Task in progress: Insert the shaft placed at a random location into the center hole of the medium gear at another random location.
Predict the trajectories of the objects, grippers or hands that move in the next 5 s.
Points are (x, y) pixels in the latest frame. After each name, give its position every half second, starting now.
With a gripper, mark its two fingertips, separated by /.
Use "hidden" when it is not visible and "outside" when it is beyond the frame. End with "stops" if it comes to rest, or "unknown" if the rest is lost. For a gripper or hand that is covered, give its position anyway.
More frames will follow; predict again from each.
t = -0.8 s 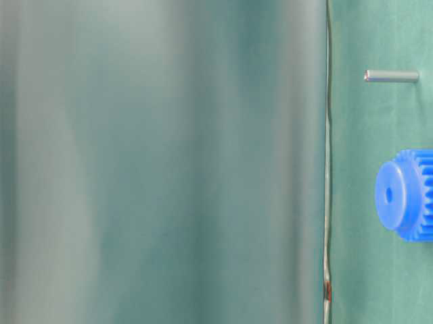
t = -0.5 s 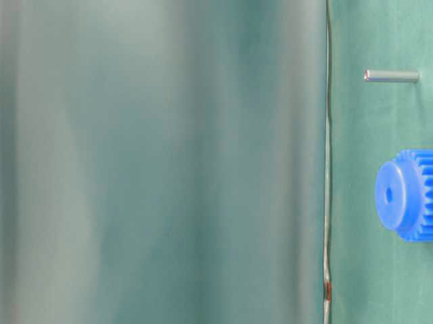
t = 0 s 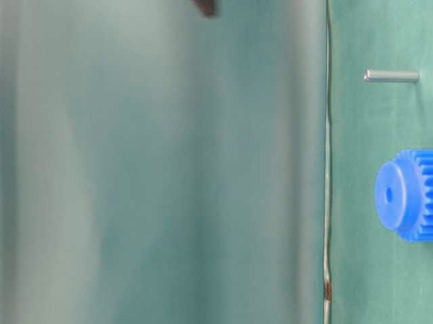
metal shaft: (392, 76) (392, 76) (392, 76) (392, 76) (383, 78) (361, 85) (339, 93) (333, 130) (339, 188) (351, 192) (364, 193)
black robot gripper: outside outside (373, 88)/(353, 84) (373, 90)/(359, 86) (360, 91)/(355, 90) (337, 99)/(332, 97) (315, 106)/(310, 104) (308, 144)/(304, 141) (312, 204)/(309, 200) (325, 209)/(322, 205) (338, 211)/(335, 207)

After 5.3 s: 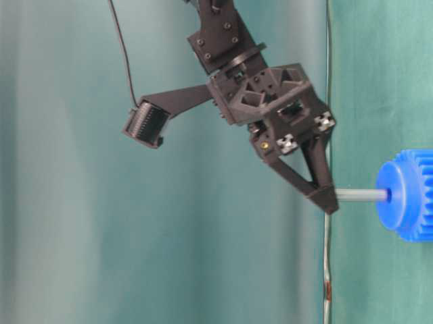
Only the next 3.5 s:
metal shaft: (359, 195) (350, 196) (360, 196) (357, 198) (353, 197) (367, 196) (387, 194) (406, 193)
black robot gripper: (332, 211)/(329, 207) (324, 213)/(321, 209) (335, 215)/(331, 211) (332, 218)/(328, 214) (327, 215)/(324, 211) (341, 213)/(338, 209) (362, 211)/(358, 207) (380, 211)/(377, 207)

